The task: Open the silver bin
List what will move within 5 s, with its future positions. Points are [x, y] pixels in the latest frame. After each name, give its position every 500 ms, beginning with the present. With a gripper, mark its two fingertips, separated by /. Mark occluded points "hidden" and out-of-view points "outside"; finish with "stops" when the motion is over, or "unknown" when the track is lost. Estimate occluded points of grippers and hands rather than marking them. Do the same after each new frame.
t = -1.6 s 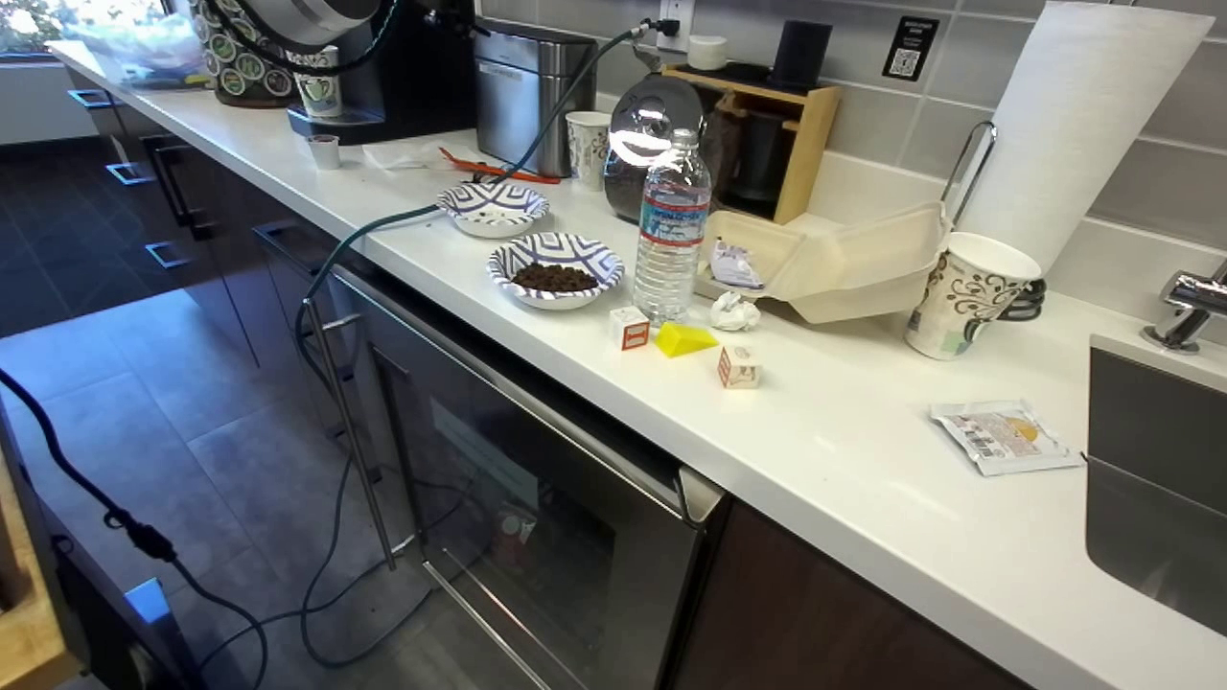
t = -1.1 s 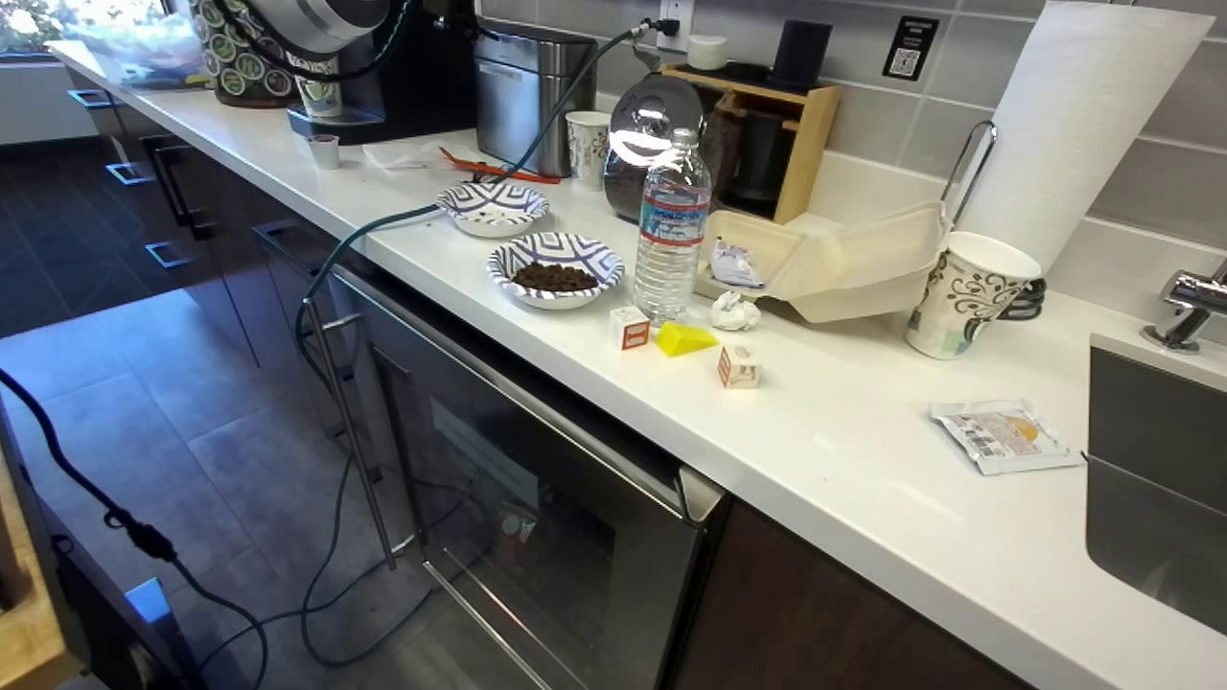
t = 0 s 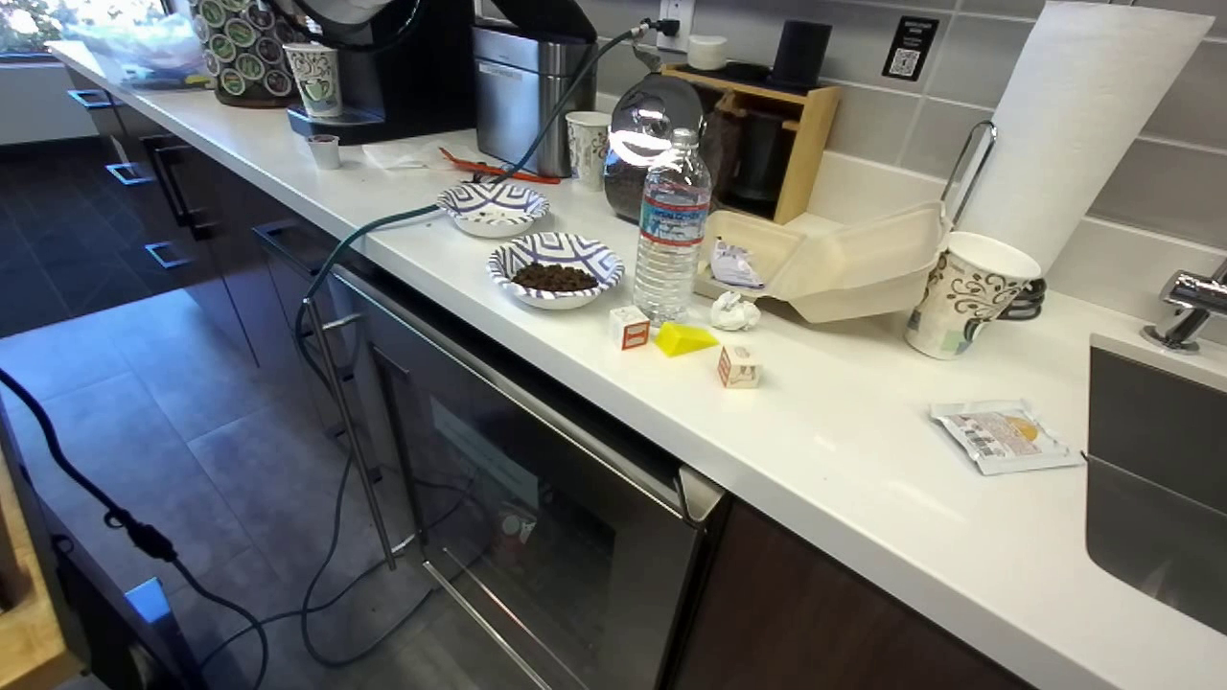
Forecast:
robot gripper: outside outside outside outside outside [433, 12]/[427, 8] [462, 25]/[456, 21] [494, 34]/[489, 30] [506, 40]/[500, 36] [519, 31]/[513, 27] outside

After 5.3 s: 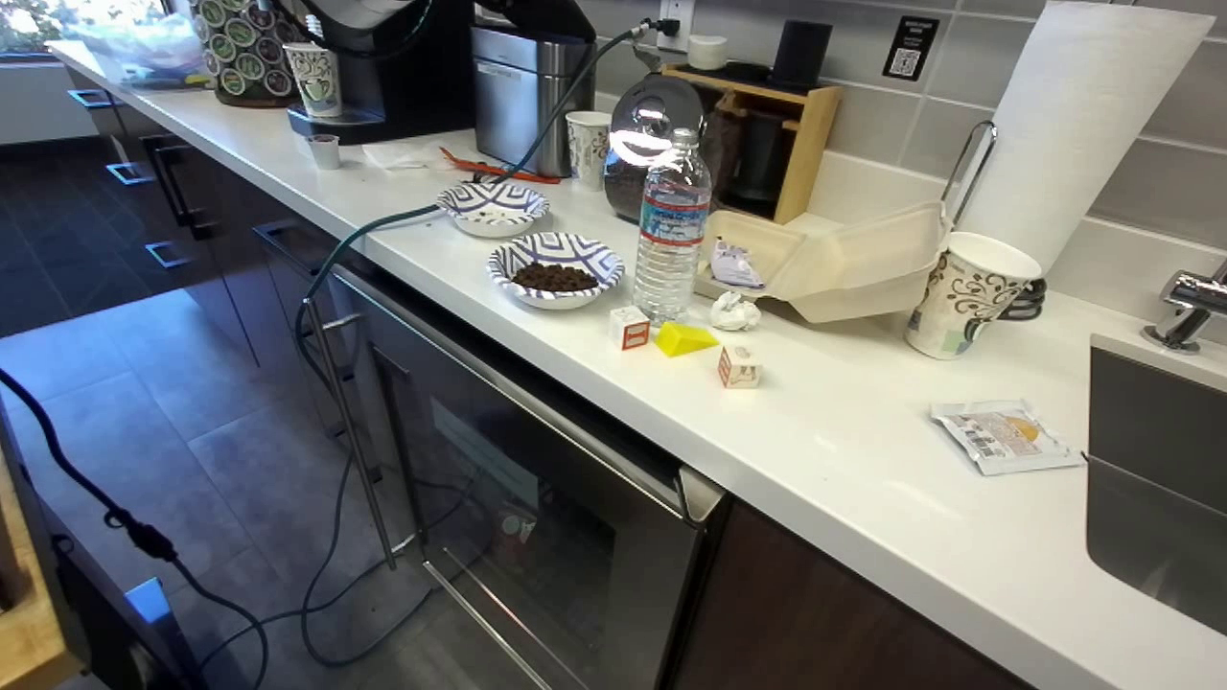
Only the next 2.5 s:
silver bin lid: [543, 10] [555, 4] [564, 2] stops

